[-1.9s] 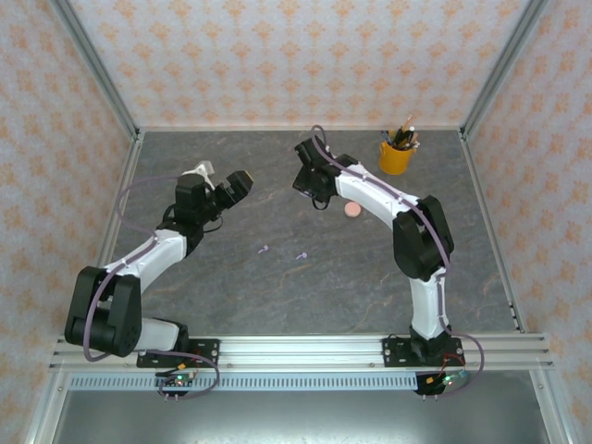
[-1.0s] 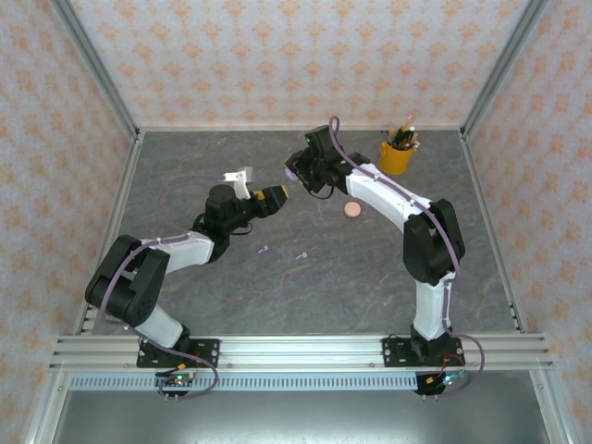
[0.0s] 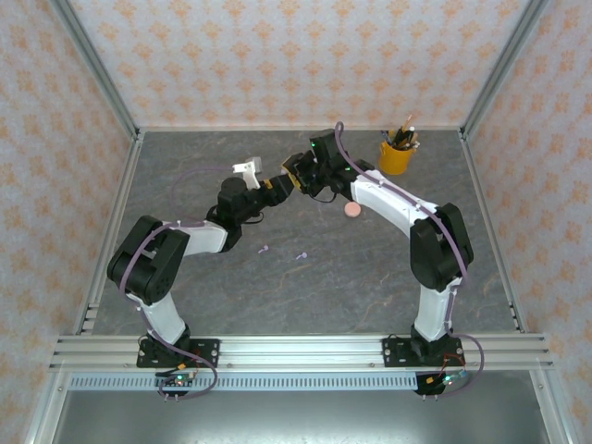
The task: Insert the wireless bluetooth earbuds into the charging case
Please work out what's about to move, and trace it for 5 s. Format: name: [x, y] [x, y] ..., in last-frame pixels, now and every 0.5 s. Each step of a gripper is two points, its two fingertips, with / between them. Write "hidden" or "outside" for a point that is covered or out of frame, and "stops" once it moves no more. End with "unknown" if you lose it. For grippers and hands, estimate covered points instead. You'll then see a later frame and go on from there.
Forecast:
purple earbud charging case: [288, 175] hidden hidden hidden hidden [191, 163] [191, 163] [192, 163] [194, 165] [196, 166] [210, 174]
robot's left gripper: [280, 180]/[293, 177] [283, 177]/[292, 175] [251, 166]/[271, 157] [199, 155]/[226, 139] [191, 159]/[218, 148] [178, 161]/[202, 147] [172, 170]/[192, 153] [176, 170]/[192, 156] [179, 170]/[193, 159] [189, 168]/[199, 161] [210, 174]/[221, 168]
robot's right gripper: [286, 169]/[293, 180] [287, 168]/[293, 178] [306, 166]/[315, 181] [311, 181]/[328, 196] [314, 192]/[333, 203] [312, 201]/[330, 211] [312, 203]/[330, 212] stops

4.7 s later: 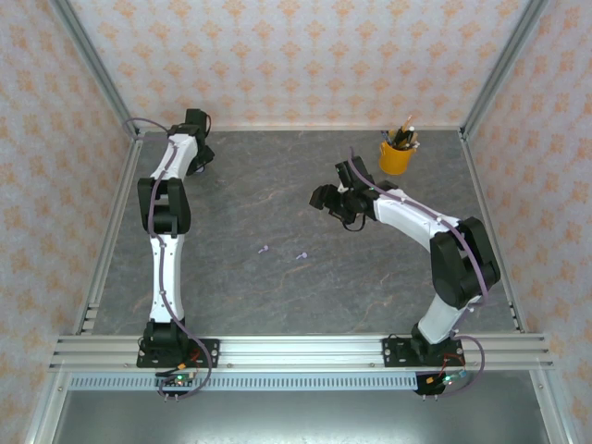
purple earbud charging case: [197, 166] [219, 178] [241, 190] [249, 196] [248, 196] [248, 196] [249, 196] [252, 195] [256, 194] [268, 196] [285, 200]
robot's left gripper: [190, 170]/[200, 163] [228, 174]/[236, 170] [243, 185]/[259, 178] [235, 184]/[256, 177] [234, 194]/[252, 187] [237, 190]/[254, 183] [241, 195]/[256, 189] [243, 195]/[254, 191] [247, 192]/[257, 189] [258, 189]/[265, 187] [279, 194]/[287, 194]
robot's right gripper: [314, 204]/[332, 213] [316, 206]/[334, 215] [322, 212]/[340, 221] [324, 216]/[342, 225] [325, 219]/[343, 227] [325, 220]/[343, 228] [325, 220]/[343, 228] [325, 220]/[343, 228] [327, 217]/[345, 225] stops

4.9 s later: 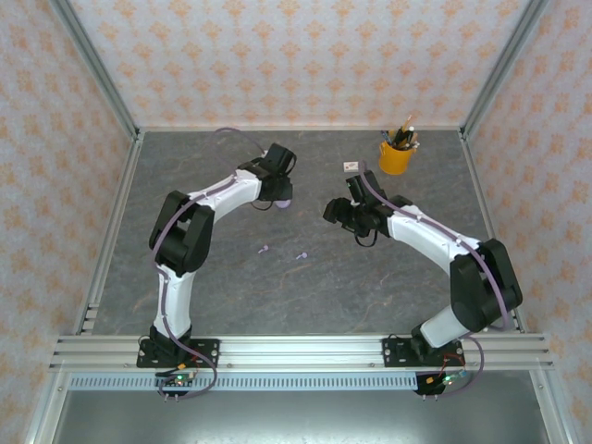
purple earbud charging case: [283, 201] [291, 199] [291, 199] [291, 199] hidden [291, 199] [292, 199] [294, 202] [299, 205] stops
robot's left gripper: [275, 192]/[283, 192] [270, 192]/[290, 192] [280, 183]/[302, 185] [283, 191]/[304, 192] [286, 208]/[307, 210] [293, 177]/[315, 179] [289, 189]/[310, 190] [288, 194]/[310, 195] [292, 203]/[314, 203] [251, 181]/[281, 174] [217, 192]/[245, 177]
robot's right gripper: [329, 216]/[347, 224] [331, 217]/[350, 225] [333, 217]/[351, 226] [335, 217]/[353, 225] [335, 216]/[353, 225] [336, 215]/[354, 225] [339, 214]/[357, 224] [340, 216]/[358, 226] [340, 217]/[359, 227] [319, 206]/[339, 214] [299, 203]/[320, 208]

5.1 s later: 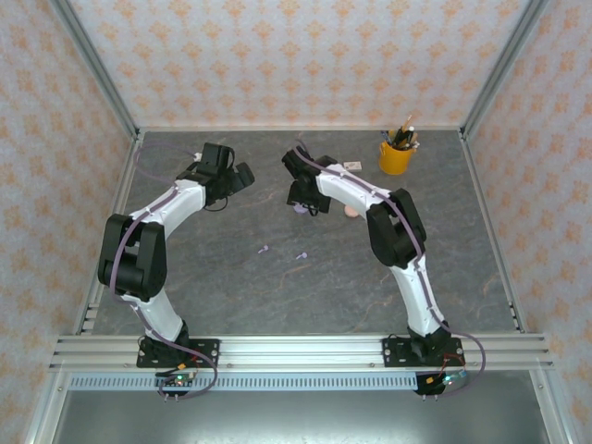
purple earbud charging case: [301, 205] [301, 205] [302, 206] [302, 207] [305, 199] [309, 192] [311, 187] [310, 187] hidden hidden hidden
robot's left gripper: [218, 192]/[245, 177] [223, 189]/[249, 174] [224, 188]/[249, 172] [226, 191]/[250, 175] [234, 204]/[255, 187] [266, 202]/[287, 192] [282, 204]/[299, 197] [293, 200]/[308, 195] [297, 193]/[310, 189] [302, 189]/[311, 185] [306, 186]/[312, 183]
robot's right gripper: [298, 202]/[319, 207] [293, 203]/[313, 207] [295, 205]/[313, 208] [297, 205]/[310, 207] [305, 204]/[317, 209] [314, 189]/[323, 197] [307, 179]/[315, 189] stops

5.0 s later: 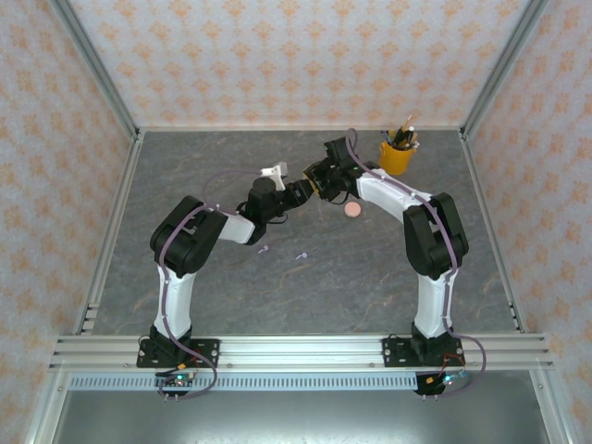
robot's left gripper: [306, 186]/[312, 183] [308, 183]/[311, 182] [308, 183]/[311, 182] [311, 178]/[314, 177] [312, 190]/[315, 191] [313, 195]/[316, 196] [312, 195]/[315, 196] [312, 196]/[314, 197] [311, 194]/[314, 195] [303, 185]/[306, 186] [306, 189]/[308, 190]
robot's right gripper: [307, 177]/[314, 187] [308, 175]/[314, 186] [312, 166]/[322, 183] [347, 174]/[359, 190] [337, 185]/[348, 193] [322, 190]/[333, 197] [319, 189]/[330, 195] [327, 190]/[338, 196] [338, 193]/[348, 201] [328, 209]/[339, 215] [325, 195]/[335, 197]

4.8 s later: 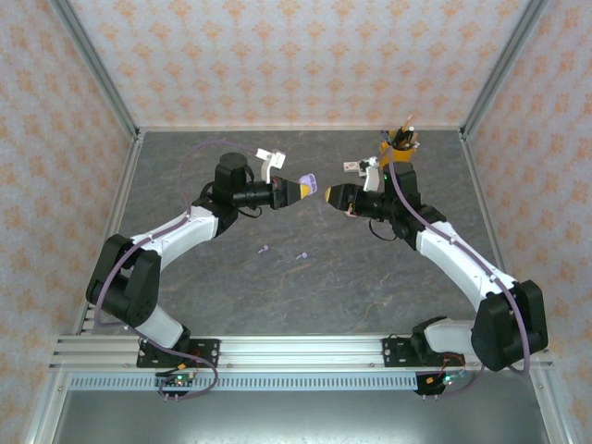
purple earbud charging case: [308, 184] [308, 185] [309, 184] [311, 182] [312, 181] [312, 182] [316, 175] [317, 178] [319, 184] [320, 190] [319, 193]
robot's left gripper: [306, 188]/[308, 189] [307, 189]/[309, 190] [309, 189]/[311, 189] [310, 188]/[312, 189] [311, 187]/[313, 188] [312, 187]/[314, 188] [310, 185]/[321, 190] [289, 165]/[306, 172] [299, 180]/[312, 186] [311, 190]/[320, 196] [314, 195]/[321, 198]
robot's right gripper: [327, 195]/[337, 197] [323, 192]/[332, 194] [319, 185]/[326, 187] [317, 185]/[324, 188] [317, 185]/[322, 187] [318, 186]/[319, 186] [321, 181]/[321, 181] [329, 177]/[329, 177] [335, 184]/[335, 184] [329, 191]/[330, 191] [326, 194]/[326, 194]

